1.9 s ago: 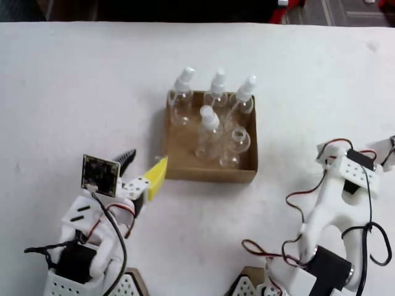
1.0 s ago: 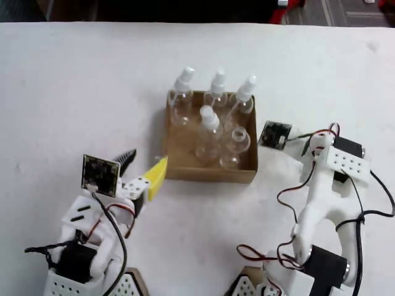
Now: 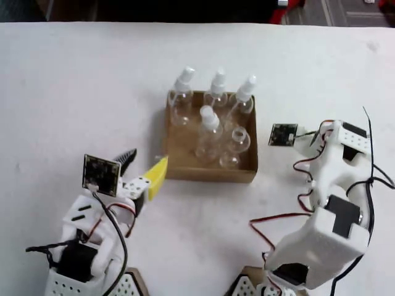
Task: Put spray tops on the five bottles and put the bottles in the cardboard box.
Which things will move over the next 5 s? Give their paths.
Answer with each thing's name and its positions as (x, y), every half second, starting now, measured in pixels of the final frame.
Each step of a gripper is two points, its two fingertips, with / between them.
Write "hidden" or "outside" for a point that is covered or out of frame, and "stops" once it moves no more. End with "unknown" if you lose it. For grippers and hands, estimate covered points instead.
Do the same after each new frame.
white spray top: hidden hidden hidden hidden hidden hidden hidden (169, 177) (180, 170) (188, 173) (185, 182)
left gripper: (136, 149)/(168, 156) (136, 149)/(168, 156) (136, 149)/(168, 156) (146, 153)/(177, 163) (159, 164)/(186, 183) (158, 165)/(184, 187) (154, 161)/(181, 181) (153, 156)/(180, 172) (150, 150)/(176, 164) (139, 146)/(171, 154) (143, 148)/(175, 155)
right gripper: (315, 175)/(318, 163) (316, 173)/(320, 163) (326, 149)/(333, 141) (271, 121)/(281, 116) (188, 147)/(197, 140) (160, 166)/(168, 157) (153, 172)/(162, 162) (152, 173)/(162, 162) (163, 167)/(175, 155) (172, 171)/(182, 159) (171, 180)/(180, 168)

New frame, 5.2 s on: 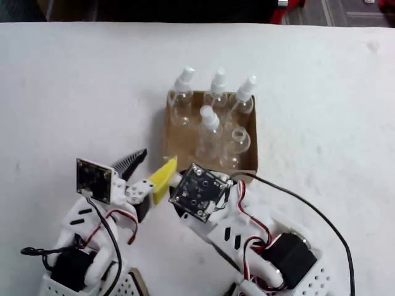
white spray top: (183, 185) hidden hidden (195, 178) (192, 171) (210, 166) (229, 162) (260, 154) hidden hidden hidden
left gripper: (146, 149)/(177, 156) (151, 150)/(181, 162) (150, 149)/(180, 159) (148, 149)/(178, 157) (149, 149)/(178, 157) (150, 151)/(179, 160) (151, 153)/(181, 163) (150, 154)/(180, 164) (146, 153)/(176, 163) stops
right gripper: (170, 184)/(178, 172) (159, 186)/(166, 176) (171, 185)/(179, 174) (179, 175)/(190, 163) (176, 167)/(187, 155) (195, 163)/(207, 152) (213, 159)/(227, 149) (275, 152)/(288, 144) (315, 151)/(327, 148) (319, 155)/(331, 154) (317, 158)/(329, 157)

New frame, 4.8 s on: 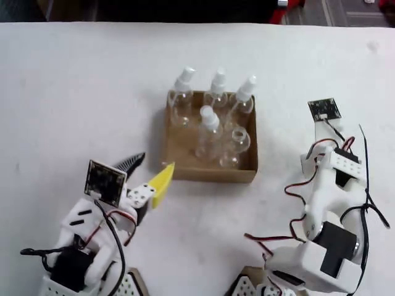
white spray top: hidden hidden hidden hidden hidden hidden hidden hidden (249, 142) (221, 150) (191, 162)
left gripper: (145, 152)/(175, 162) (147, 152)/(176, 162) (147, 152)/(177, 162) (147, 152)/(177, 162) (148, 152)/(177, 162) (148, 152)/(177, 162) (151, 153)/(179, 163) (155, 154)/(183, 166) (162, 161)/(189, 175) (166, 165)/(193, 181) (167, 166)/(193, 182)
right gripper: (318, 158)/(330, 157) (316, 157)/(328, 158) (315, 157)/(327, 159) (315, 158)/(330, 160) (318, 160)/(333, 163) (322, 161)/(335, 164) (325, 142)/(337, 144) (306, 121)/(320, 120) (255, 125)/(271, 119) (206, 140)/(220, 130) (176, 153)/(188, 143)

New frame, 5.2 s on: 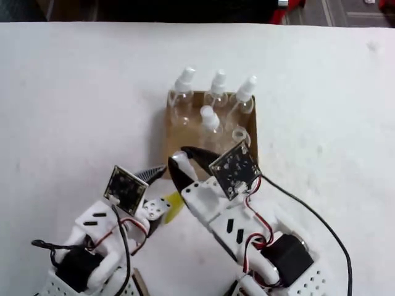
white spray top: (185, 166) (190, 158) (190, 160) (181, 176) (215, 125) (239, 111) (257, 100) (247, 97) (246, 93) (244, 99) hidden
right gripper: (169, 157)/(181, 148) (176, 148)/(188, 140) (177, 150)/(189, 142) (170, 170)/(181, 160) (206, 118)/(222, 109) (228, 101)/(245, 93) (243, 88)/(261, 80) (233, 85)/(249, 78) (232, 81)/(248, 74) (230, 88)/(245, 81) (223, 105)/(237, 98)

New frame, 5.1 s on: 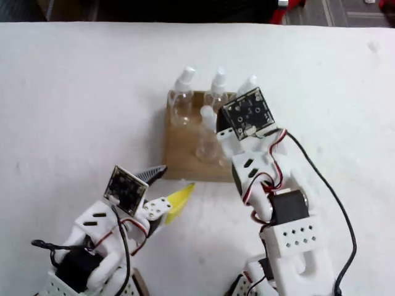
left gripper: (167, 165)/(194, 183) (167, 165)/(194, 183) (167, 165)/(194, 183) (135, 162)/(156, 174) (94, 158)/(108, 164) (54, 154)/(60, 154) (81, 158)/(86, 159) (107, 163)/(112, 164) (117, 172)/(122, 173) (116, 178)/(122, 179) (116, 181)/(122, 183)
right gripper: (221, 109)/(235, 102) (227, 110)/(240, 103) (232, 111)/(246, 105) (249, 134)/(261, 129) (269, 163)/(279, 159) (288, 192)/(297, 189) (284, 185)/(292, 183) (279, 178)/(287, 176) (277, 179)/(284, 176) (274, 184)/(281, 181) (270, 189)/(277, 187)

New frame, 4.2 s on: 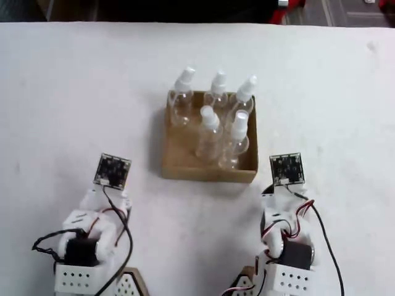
left gripper: (116, 176)/(122, 178) (116, 179)/(122, 181) (116, 183)/(122, 184) stops
right gripper: (276, 181)/(283, 178) (272, 186)/(279, 184) (269, 192)/(276, 189) (267, 195)/(273, 192) stops

